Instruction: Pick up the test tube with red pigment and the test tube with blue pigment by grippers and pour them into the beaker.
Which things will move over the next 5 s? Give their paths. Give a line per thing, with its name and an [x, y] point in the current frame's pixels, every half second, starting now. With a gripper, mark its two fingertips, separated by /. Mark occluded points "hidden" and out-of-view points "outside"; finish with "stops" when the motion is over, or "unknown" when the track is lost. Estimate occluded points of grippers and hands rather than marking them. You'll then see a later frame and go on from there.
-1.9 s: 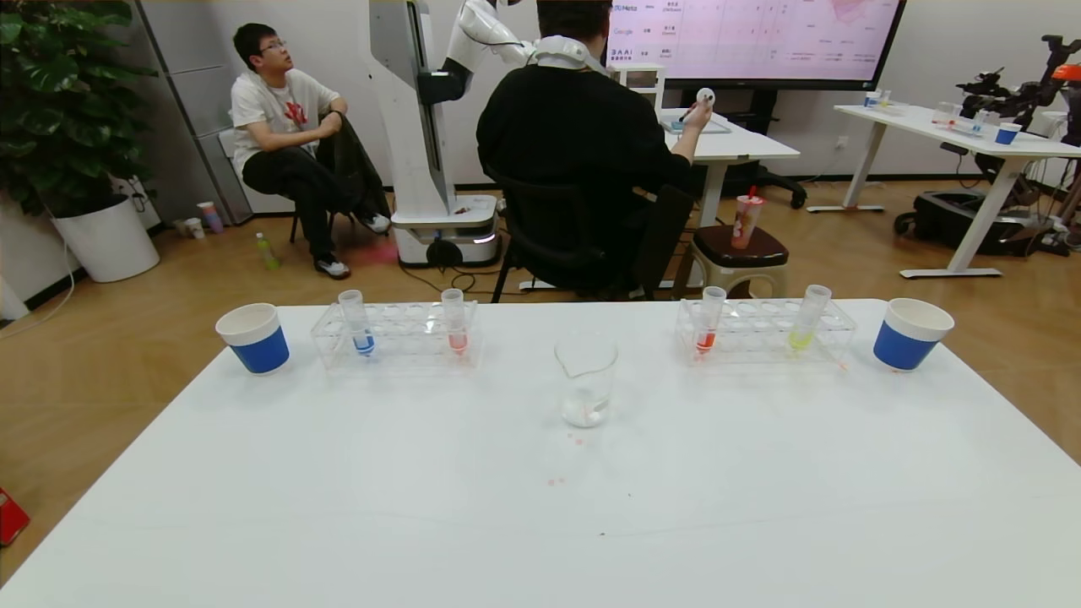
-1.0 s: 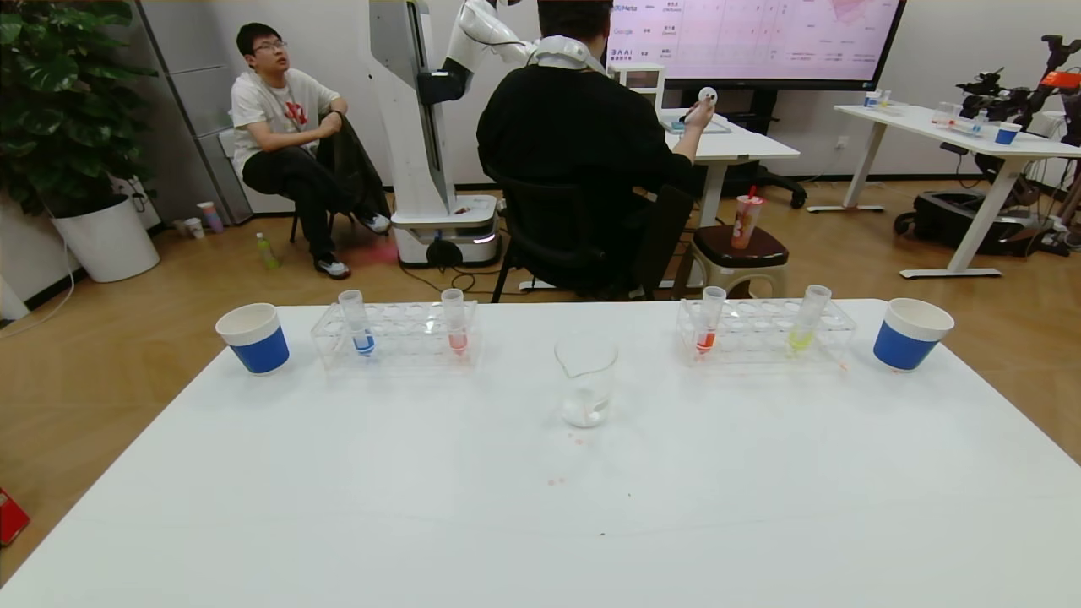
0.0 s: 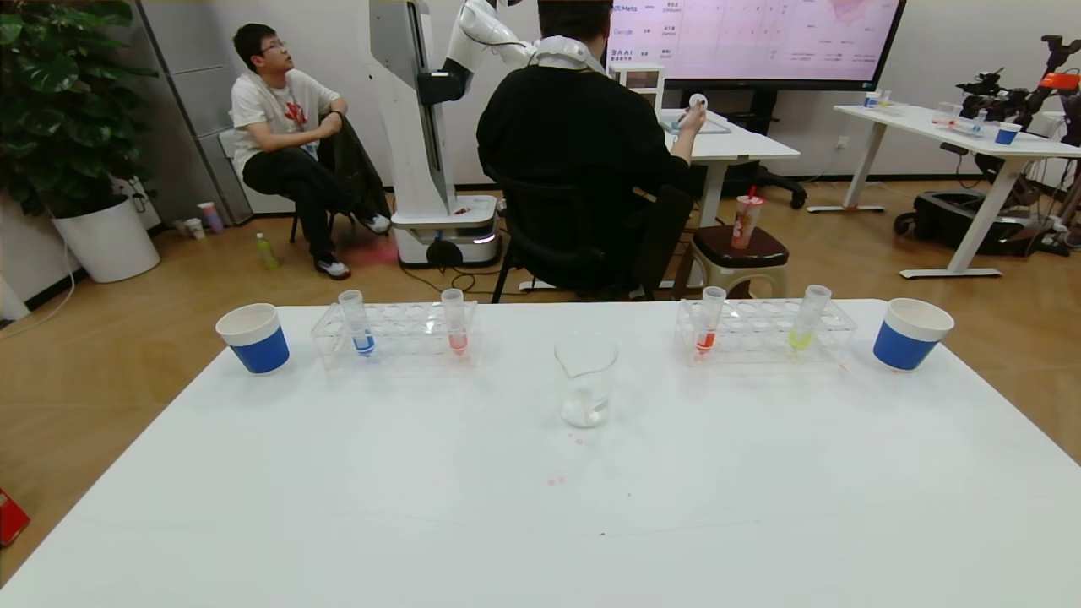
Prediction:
test tube with red pigment: [709, 323] [709, 323] [709, 323] [709, 323] [709, 323] [709, 323] [709, 323] [709, 323] [709, 323] [711, 319] [719, 286]
robot's right gripper: outside outside [1022, 309]/outside [836, 287]/[928, 286] [737, 291]/[816, 292] [692, 302]/[758, 300] [679, 297]/[740, 295] [675, 295]/[735, 290] [705, 287]/[716, 286] [702, 286]/[719, 285] [710, 253]/[727, 251]

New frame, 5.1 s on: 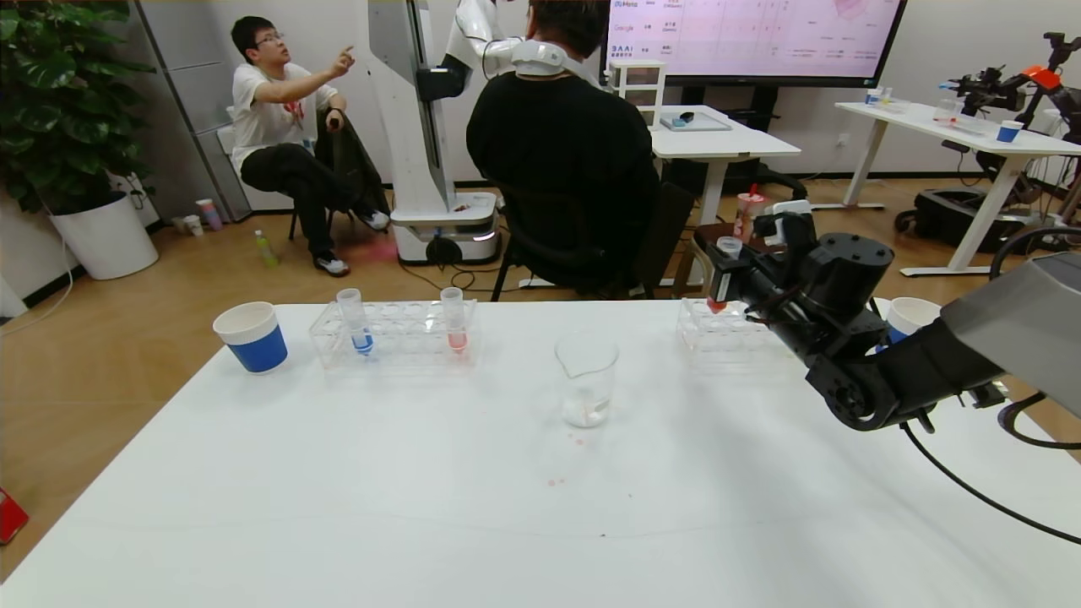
test tube with red pigment: [721, 275] [690, 271] [662, 275] [637, 283] [622, 290] [613, 298] [613, 293] [613, 288] stops
robot's right gripper: [713, 239]/[731, 238] [693, 222]/[710, 219] [620, 264]/[636, 253] [604, 279]/[618, 261] [599, 288]/[611, 268] [585, 303]/[594, 283] [588, 294]/[595, 275] [585, 292]/[591, 273] stops

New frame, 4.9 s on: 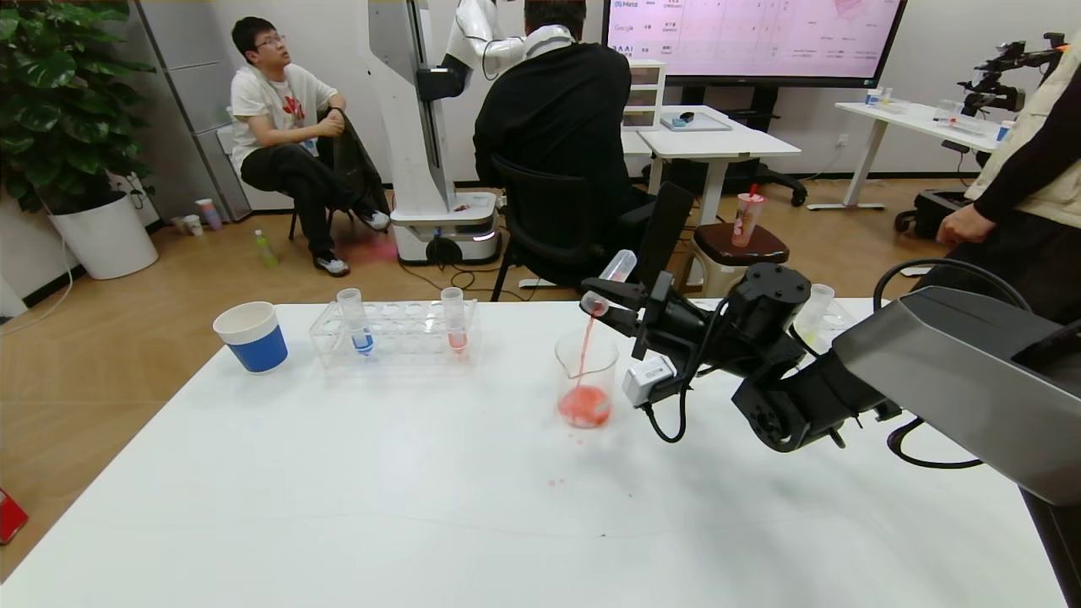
test tube with red pigment: [608, 284] [609, 282] [611, 274] [642, 251] [695, 254] [754, 298] [867, 238] [904, 251] [941, 263] [929, 298] [919, 317]
robot's right gripper: [582, 294]/[584, 279] [584, 292]/[586, 279] [582, 290]/[585, 275] [613, 218]/[628, 198] [671, 236]/[691, 229] [735, 258]/[755, 254] [854, 191]/[876, 190] [963, 194]/[986, 195] [940, 223]/[961, 225] [927, 265]/[947, 267] [915, 270]/[954, 274]

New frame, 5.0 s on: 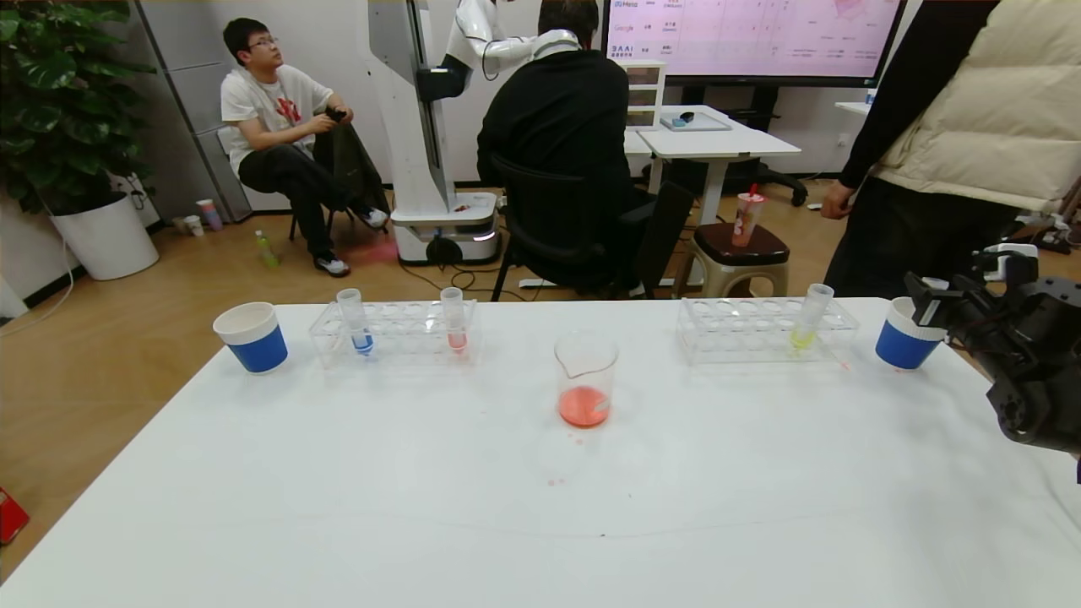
robot's right gripper: [915, 270]/[954, 274] [899, 261]/[971, 267] [849, 201]/[923, 202] [887, 163]/[979, 163] outside outside outside outside outside stops

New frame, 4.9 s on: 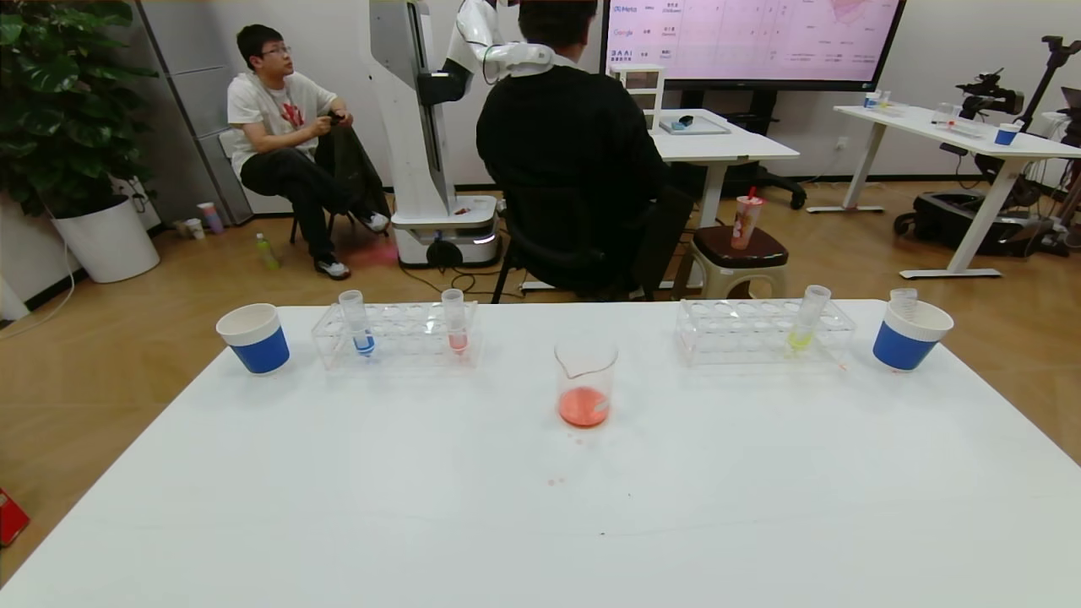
test tube with blue pigment: [358, 324] [358, 324] [358, 324] [358, 324] [358, 324] [358, 324] [358, 324] [358, 324] [358, 323] [353, 305] [343, 269]
robot's left gripper: outside outside [8, 298]/[139, 303] [210, 261]/[302, 263] [284, 299]/[358, 300] [312, 317]/[378, 318] [326, 304]/[389, 304] [327, 300]/[389, 299] [349, 296]/[366, 296] [349, 282]/[366, 282] [335, 237]/[353, 237]

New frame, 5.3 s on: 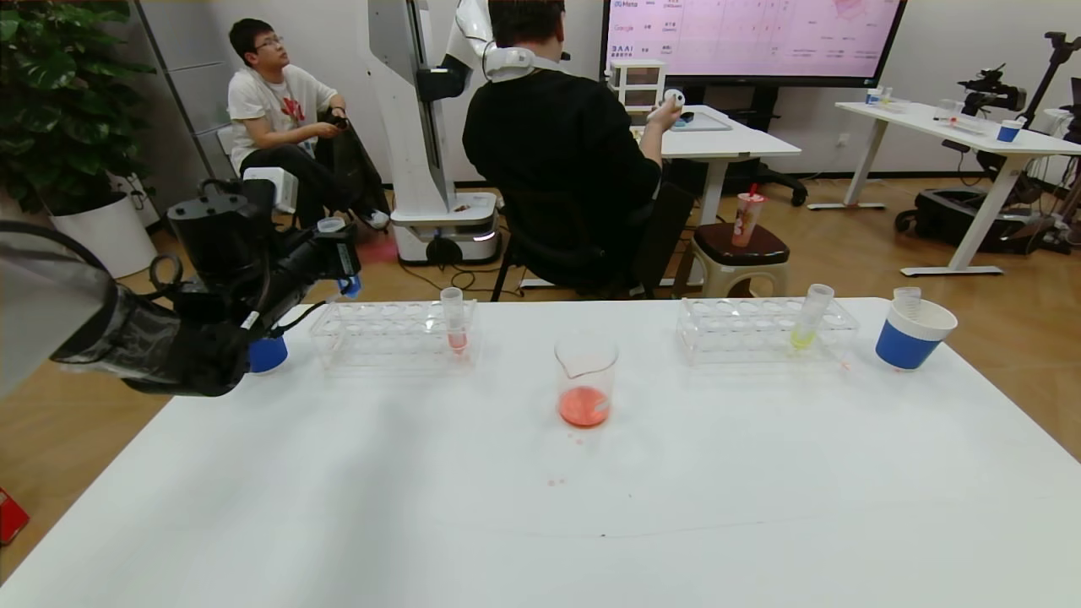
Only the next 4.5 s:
test tube with blue pigment: [341, 258] [448, 243] [549, 263] [562, 272] [569, 287] [569, 293] [561, 295] [563, 292] [556, 283] [551, 280]
robot's left gripper: [336, 228]/[355, 228] [446, 204]/[464, 210] [566, 229]/[584, 243] [593, 234]/[608, 253] [605, 265]/[614, 287] [604, 276]/[609, 297] [590, 287]/[594, 306] [591, 286]/[594, 304] [589, 278]/[591, 295] [585, 278]/[587, 294]

